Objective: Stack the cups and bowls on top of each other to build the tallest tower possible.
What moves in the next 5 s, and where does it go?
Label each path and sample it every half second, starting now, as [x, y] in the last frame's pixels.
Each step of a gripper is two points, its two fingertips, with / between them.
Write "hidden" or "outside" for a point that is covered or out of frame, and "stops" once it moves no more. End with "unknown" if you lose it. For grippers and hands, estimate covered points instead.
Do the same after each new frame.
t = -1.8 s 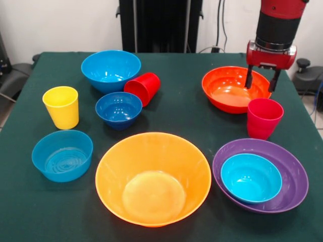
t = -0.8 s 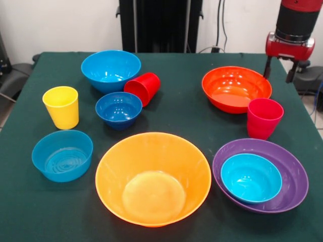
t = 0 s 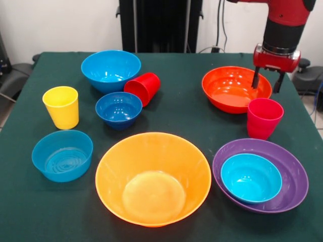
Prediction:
red-orange shallow bowl: [237, 89] [237, 89] [233, 88] [232, 83] [235, 57] [248, 34] [256, 31] [272, 45] [281, 88] [279, 143] [271, 171]
gripper: [273, 94]/[257, 90] [267, 99]/[252, 95] [262, 97]/[256, 96] [260, 85]/[260, 85] [268, 53]/[268, 53] [287, 32]/[287, 32] [301, 31]/[301, 31] outside outside outside [315, 178]/[315, 178]

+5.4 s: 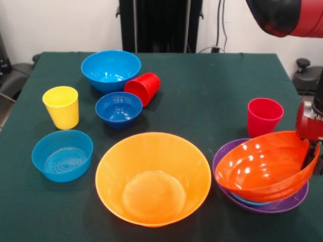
gripper: [313, 175]/[313, 175] [308, 170]/[300, 167] [320, 172]/[294, 165] outside/[301, 167] outside/[306, 143] outside/[311, 102] outside/[306, 88] [309, 95]/[279, 89] [275, 93]/[249, 87] [259, 82]/[234, 77] [244, 75]/[220, 70]

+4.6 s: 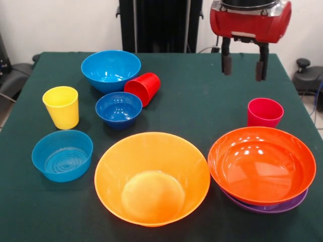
gripper: [256, 80]/[231, 75] [240, 74]/[216, 69] [220, 76]/[198, 72] [211, 84]/[189, 80] [213, 90]/[188, 87] [212, 86]/[186, 84] [214, 88]/[188, 86] [207, 119]/[180, 116] [194, 152]/[167, 152] [177, 147]/[150, 147] [159, 128]/[129, 128]

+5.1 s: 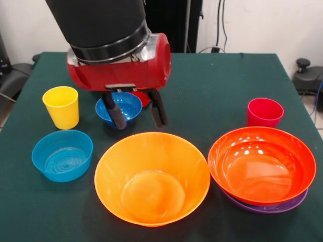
large yellow-orange bowl: [152, 179] [152, 179] [152, 179] [152, 179] [152, 179] [152, 179] [152, 179] [152, 179] [152, 179] [142, 180] [142, 184]
gripper: [156, 128]/[126, 128] [112, 141]/[82, 142] [70, 156]/[42, 158] [66, 174]/[39, 176] [103, 163]/[77, 166] [122, 135]/[98, 139] [106, 127]/[83, 130] [94, 140]/[70, 141] [102, 149]/[80, 151] [114, 144]/[94, 146] [114, 143]/[94, 144]

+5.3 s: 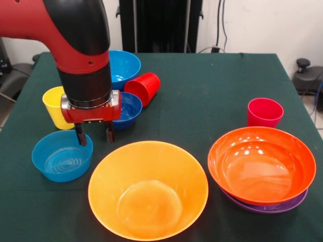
translucent blue bowl: [63, 156] [63, 156] [63, 156] [63, 156] [63, 156] [66, 154] [65, 154] [70, 148] [104, 120] [163, 82] [221, 80]
gripper: [110, 142]/[90, 144] [95, 144]/[74, 145] [93, 146]/[72, 147] [95, 145]/[74, 146] [101, 148]/[81, 149] [111, 156]/[93, 157] [94, 158]/[94, 158] [98, 148]/[98, 148] [139, 118]/[139, 118] [196, 82]/[196, 82] [267, 73]/[267, 73]

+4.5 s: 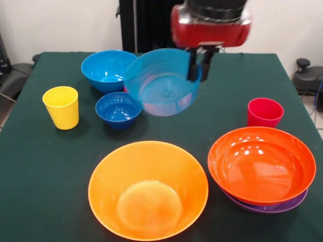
translucent blue bowl: [163, 82] [221, 80] [251, 105] [248, 135] [241, 144] [242, 143] [258, 142] [259, 161] stops
gripper: [196, 82]/[196, 82] [267, 73]/[267, 73] [295, 112]/[295, 112] [282, 142]/[282, 142] [272, 149]/[272, 149] [274, 148]/[274, 148] [291, 144]/[291, 144] [311, 148]/[287, 146] [308, 156]/[283, 153] [315, 149]/[289, 146] [295, 108]/[266, 105]

